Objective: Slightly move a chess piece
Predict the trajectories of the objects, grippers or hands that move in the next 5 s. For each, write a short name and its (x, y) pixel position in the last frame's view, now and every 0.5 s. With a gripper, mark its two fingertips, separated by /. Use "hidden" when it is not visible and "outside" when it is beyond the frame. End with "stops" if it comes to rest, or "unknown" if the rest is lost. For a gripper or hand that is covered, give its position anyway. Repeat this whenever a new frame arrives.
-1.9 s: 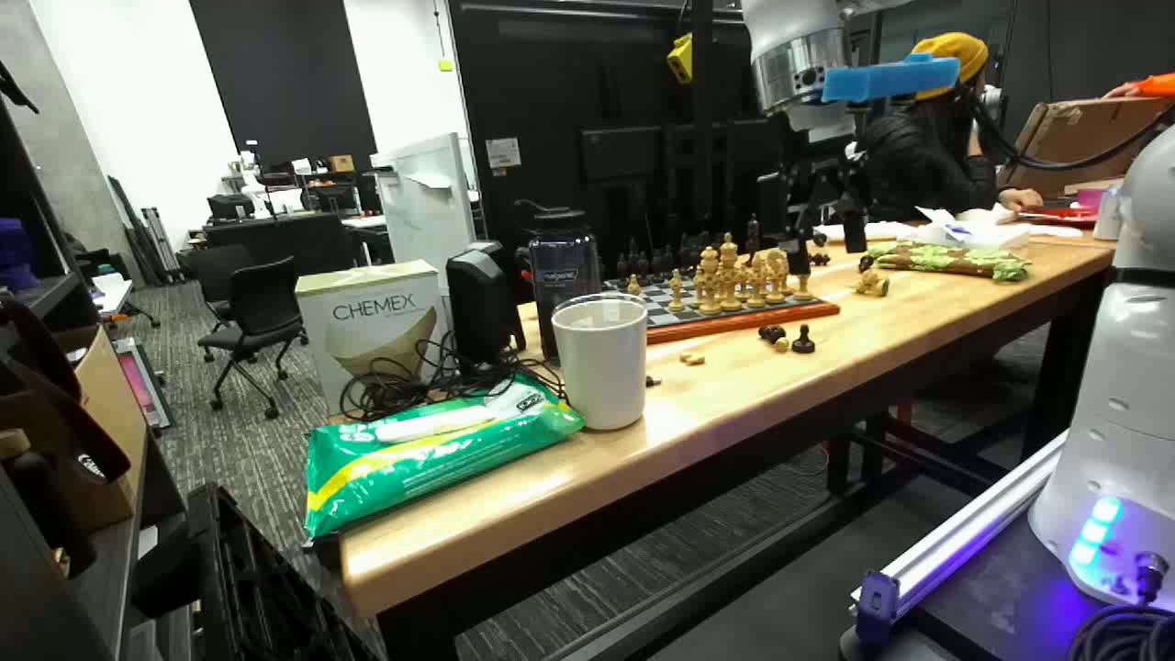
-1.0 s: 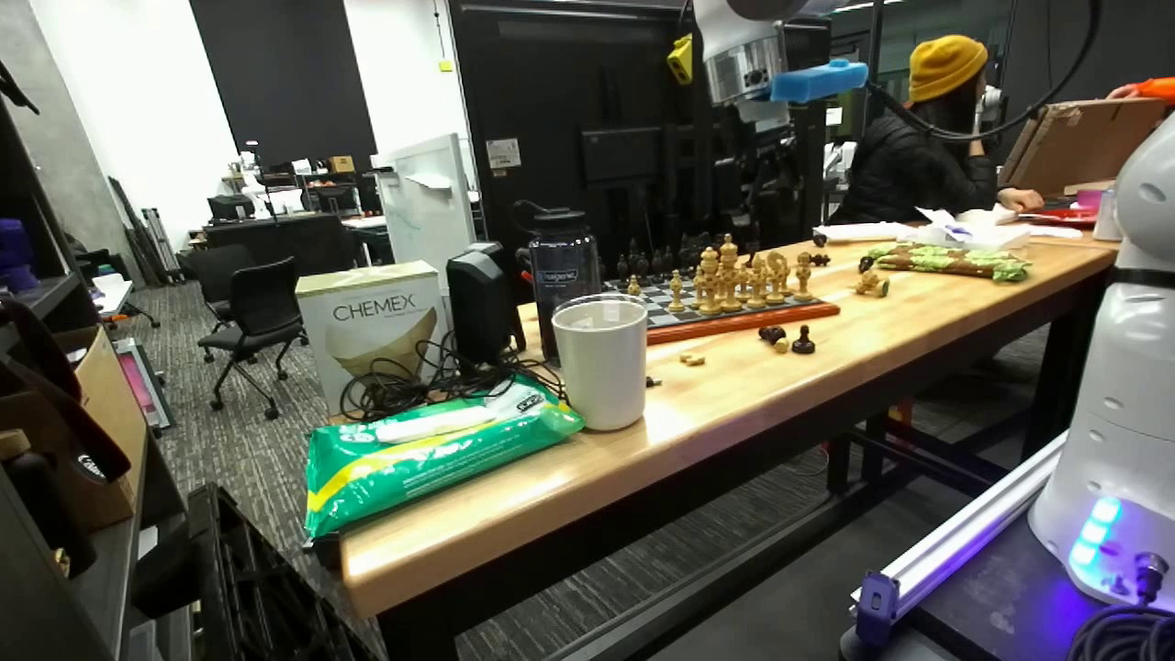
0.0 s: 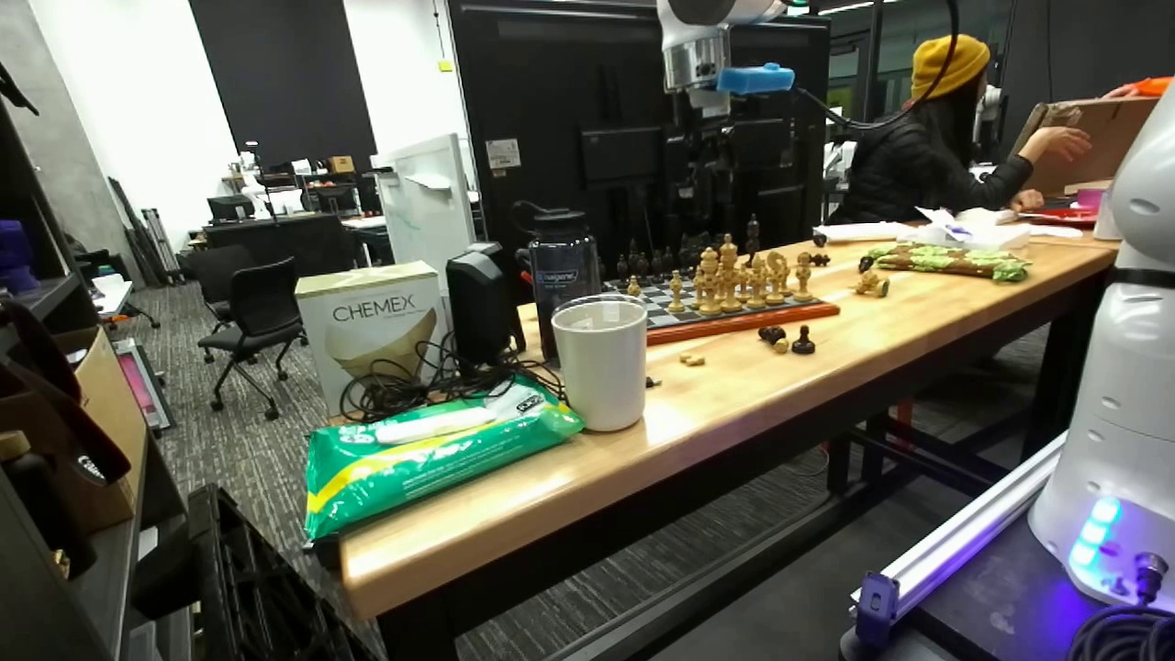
gripper: (723, 205)/(694, 217) (700, 195)/(673, 206) (679, 195)/(652, 203) (671, 199)/(644, 206) (672, 206)/(644, 211) (681, 220)/(651, 222) stops

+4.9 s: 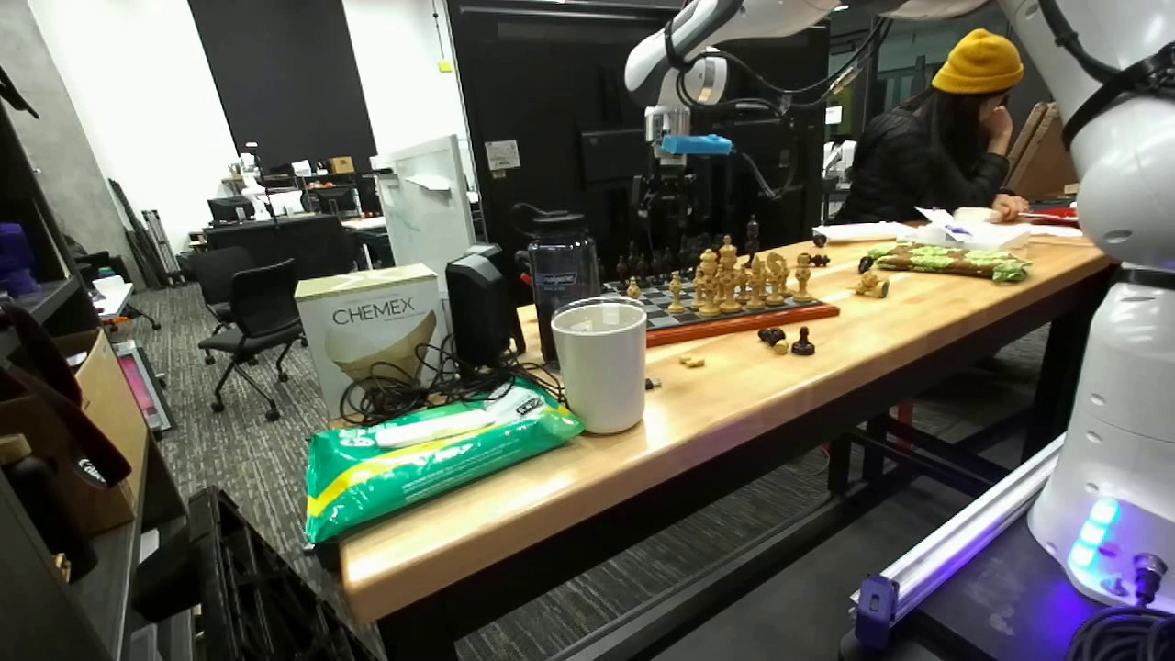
gripper: (682, 227)/(649, 230) (682, 230)/(649, 233) (682, 234)/(649, 237) (678, 239)/(654, 241) (676, 242)/(657, 244) (675, 250)/(658, 252) stops

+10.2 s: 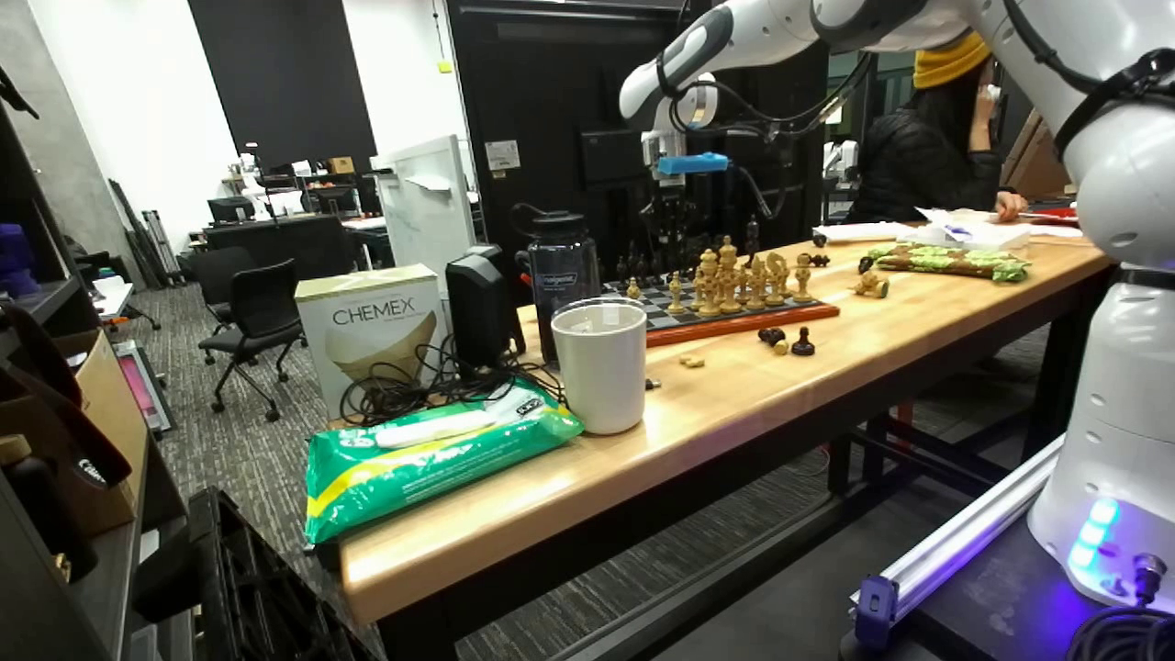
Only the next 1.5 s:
gripper: (674, 253)/(670, 254) (678, 247)/(666, 250) (674, 242)/(668, 244) (682, 220)/(659, 224)

